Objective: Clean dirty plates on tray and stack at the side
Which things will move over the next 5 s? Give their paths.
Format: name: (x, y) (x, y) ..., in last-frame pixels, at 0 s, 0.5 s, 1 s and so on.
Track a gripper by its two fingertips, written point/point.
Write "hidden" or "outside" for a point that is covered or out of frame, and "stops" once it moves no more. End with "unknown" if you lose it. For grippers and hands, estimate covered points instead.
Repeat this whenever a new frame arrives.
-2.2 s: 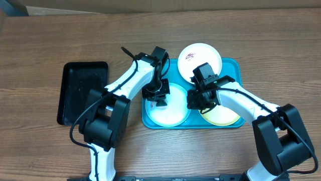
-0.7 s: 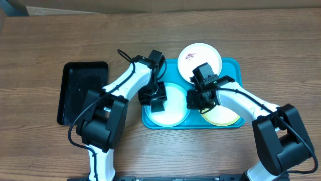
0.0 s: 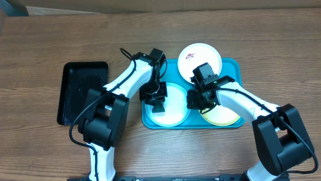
green sponge: (158, 106) (166, 106) (162, 105) (150, 104) (151, 98) (164, 107) (167, 109) (168, 109) (167, 109) stops
robot's left gripper: (156, 105)/(162, 104) (167, 102)/(168, 101) (163, 103)/(164, 103) (148, 102)/(149, 102) (150, 95)/(151, 95) (168, 107)/(169, 107) (159, 107)/(179, 105) (161, 103)/(176, 102) (163, 106)/(173, 106) (165, 104)/(171, 104) (157, 106)/(172, 106)

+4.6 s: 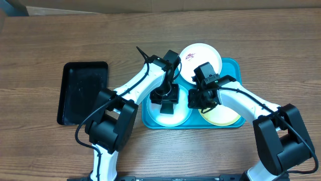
green sponge: (167, 107) (166, 107) (166, 107) (169, 108) (170, 108) (168, 107) (158, 104) (150, 102) (152, 104) (153, 107) (147, 102)
robot's left gripper: (161, 104)/(175, 104) (159, 104)/(173, 103) (161, 101)/(172, 101) (164, 102)/(174, 102) (169, 103)/(170, 103) (170, 103)/(170, 103) (152, 97)/(152, 97) (145, 89)/(145, 89) (169, 93)/(169, 93) (161, 105)/(161, 105) (143, 99)/(143, 99)

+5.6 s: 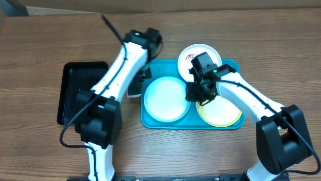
light blue plate: (167, 99) (180, 86) (186, 74) (167, 66) (161, 63) (168, 59) (212, 51) (259, 43) (296, 40) (293, 58) (285, 67)
green sponge: (134, 90) (119, 91) (106, 91) (106, 91) (106, 91) (106, 91) (112, 91) (118, 91) (123, 92) stops
robot's left gripper: (130, 83)/(130, 83) (110, 84)/(111, 84) (101, 85)/(101, 85) (102, 85)/(102, 85) (102, 85)/(102, 85) (102, 85)/(102, 85) (102, 84)/(102, 84) (115, 86)/(115, 86) (121, 86)/(121, 86) stops
robot's right gripper: (190, 98)/(190, 98) (206, 77)/(206, 77) (208, 64)/(208, 64) (182, 59)/(182, 59) (173, 61)/(173, 61) (194, 55)/(194, 55) (256, 44)/(256, 44) (303, 50)/(303, 50) (318, 62)/(318, 62) (309, 76)/(309, 77) (298, 82)/(301, 86)

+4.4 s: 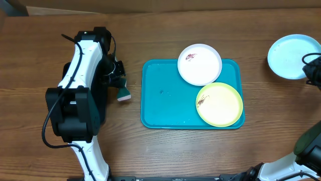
light blue plate: (294, 57) (286, 67) (281, 71) (279, 73) stops
pinkish white plate: (200, 64) (200, 64) (200, 64) (200, 64) (200, 64) (200, 64) (198, 64) (192, 65) (179, 83) (173, 93) (166, 102)
green sponge: (123, 93) (123, 92) (124, 92) (125, 92) (125, 92) (125, 92) (125, 92) (125, 92) (125, 92) (125, 92) (134, 92)
robot's left gripper: (120, 87)/(121, 87) (121, 87)/(121, 87) (121, 86)/(121, 86) (122, 87)/(122, 87) (122, 86)/(122, 86) (122, 87)/(122, 86) (122, 86)/(122, 86) (122, 86)/(122, 86) (122, 86)/(122, 86) (122, 86)/(122, 86) (133, 86)/(133, 86)
robot's right gripper: (311, 75)/(311, 75) (300, 83)/(301, 84) (279, 74)/(283, 81) (219, 62)/(239, 69) (216, 60)/(233, 70) (214, 68)/(224, 75) (214, 72)/(219, 76) (207, 73)/(208, 73) (196, 87)/(197, 87) (190, 98)/(195, 99) (185, 103)/(187, 103)

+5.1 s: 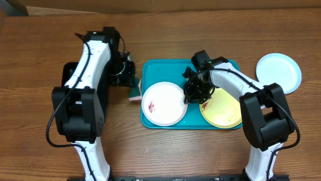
pinkish white plate: (165, 104) (166, 103) (168, 98) (168, 98) (165, 97) (165, 93) (165, 93) (163, 93) (162, 92) (162, 89) (191, 66)
green sponge: (135, 92) (147, 93) (161, 94) (170, 101) (151, 102) (145, 88) (162, 98) (158, 97) (142, 92) (130, 88) (133, 89)
robot's left gripper: (135, 86)/(135, 86) (149, 88)/(149, 88) (161, 89)/(161, 89) (168, 96)/(168, 96) (147, 98)/(147, 98) (143, 82)/(143, 82) (169, 93)/(169, 93) (143, 93)/(143, 93) (124, 85)/(124, 85) (120, 82)/(120, 82) (132, 83)/(132, 83)
robot's right gripper: (186, 103)/(187, 103) (184, 95)/(186, 95) (185, 90)/(188, 90) (186, 89)/(188, 89) (184, 90)/(187, 90) (185, 90)/(188, 91) (185, 90)/(188, 90) (184, 91)/(186, 91) (185, 91)/(185, 91) (181, 89)/(181, 89) (213, 61)/(213, 61)

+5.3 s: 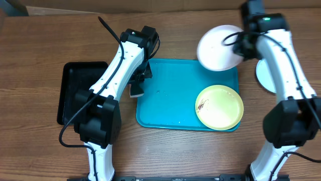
pinkish white plate: (222, 48) (271, 51) (289, 62) (284, 71) (282, 72) (279, 73) stops
yellow plate: (219, 108) (219, 108) (219, 108) (219, 108) (219, 108) (219, 108) (219, 108) (219, 108) (218, 107) (215, 102) (212, 92)
robot's right gripper: (248, 55)/(248, 55) (296, 66)/(296, 66) (308, 81)/(308, 81) (304, 79)/(308, 84) (280, 87)/(281, 88) (250, 103)/(252, 104) (246, 103)/(256, 109) (236, 107)/(247, 113) (237, 108)/(242, 111) (239, 111)/(240, 111) (226, 99)/(226, 99)

